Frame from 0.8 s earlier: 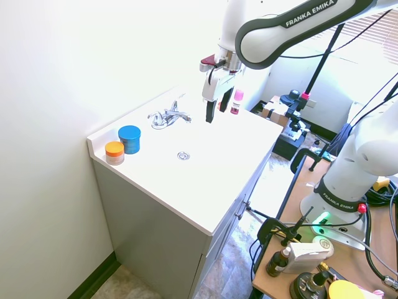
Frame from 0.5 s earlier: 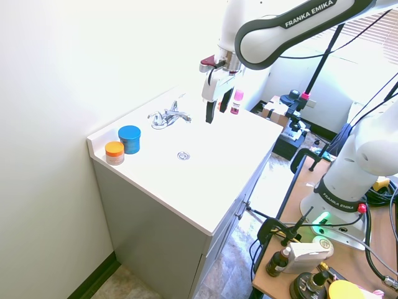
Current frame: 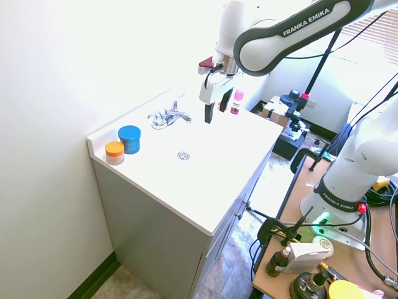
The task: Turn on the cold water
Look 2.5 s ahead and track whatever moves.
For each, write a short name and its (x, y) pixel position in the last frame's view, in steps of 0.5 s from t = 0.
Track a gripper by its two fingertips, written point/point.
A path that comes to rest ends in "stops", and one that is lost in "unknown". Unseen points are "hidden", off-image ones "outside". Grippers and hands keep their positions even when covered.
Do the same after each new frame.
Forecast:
robot gripper: (208, 123)/(221, 111) (198, 109)/(214, 99) (186, 95)/(204, 86) (181, 96)/(199, 87) (181, 98)/(198, 90) (185, 101)/(203, 92)

